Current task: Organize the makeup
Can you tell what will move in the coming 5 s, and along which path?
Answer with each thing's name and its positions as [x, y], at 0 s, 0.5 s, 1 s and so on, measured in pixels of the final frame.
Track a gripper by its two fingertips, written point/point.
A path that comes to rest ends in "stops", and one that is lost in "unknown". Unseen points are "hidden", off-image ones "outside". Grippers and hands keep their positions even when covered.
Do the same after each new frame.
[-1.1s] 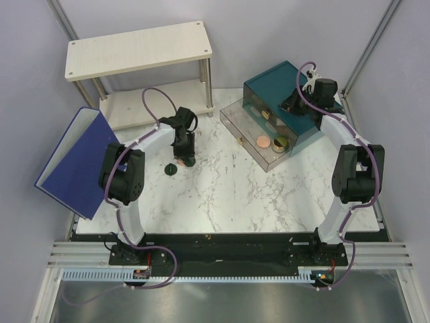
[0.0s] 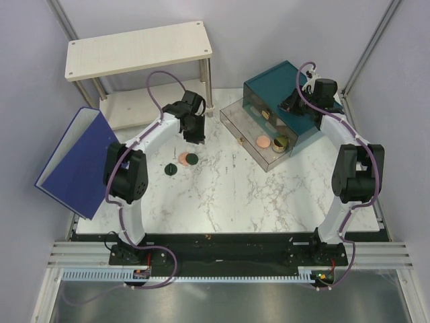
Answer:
dark green round puff: [191, 159] [192, 160] [194, 160] [196, 159] [197, 159] [197, 157] [218, 130] [247, 123] [266, 148] [269, 157] [269, 157]
peach round puff: [185, 159] [186, 160] [187, 160] [189, 159] [190, 159] [191, 158] [212, 131] [240, 125] [253, 142] stops
robot's left gripper: [198, 143]/[203, 143] [188, 156]/[200, 156] [194, 162]/[194, 162] [194, 156]/[195, 156] [190, 156]/[201, 157] [197, 158]/[197, 158] [210, 130]/[210, 130] [254, 124]/[254, 124] [248, 128]/[258, 126] [183, 138]/[195, 135] [164, 173]/[177, 169]

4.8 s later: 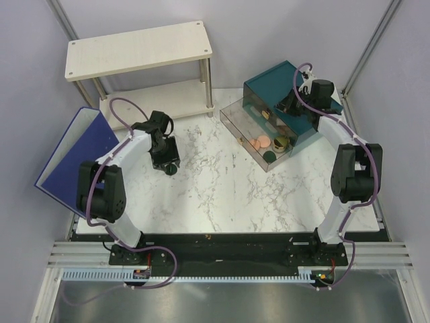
dark green round puff: [269, 157] [269, 157] [269, 157] [269, 157] [269, 157] [269, 157] [269, 157] [270, 156] [278, 151] [288, 143] hidden
peach round puff: [254, 145] [254, 145] [254, 145] [254, 145] [254, 145] [254, 145] [254, 145] [255, 144] [263, 139] [272, 134] [274, 133]
dark green round puff: [171, 170] [171, 170] [171, 170] [190, 151] [219, 139] [249, 136] [253, 137] [253, 137] [259, 133] hidden hidden
clear drawer with gold handle: [257, 134] [257, 134] [257, 134] [257, 134] [257, 134] [257, 134] [257, 134] [258, 133] [266, 128] [277, 121] [279, 119]
robot's left gripper: [166, 170]/[178, 166] [166, 171]/[177, 167] [171, 169]/[174, 169] [181, 160]/[181, 160] [239, 114]/[239, 114] [250, 125]/[261, 125] [237, 137]/[237, 137] [241, 154]/[241, 154] [258, 143]/[258, 143] [278, 139]/[278, 139] [257, 149]/[260, 145]

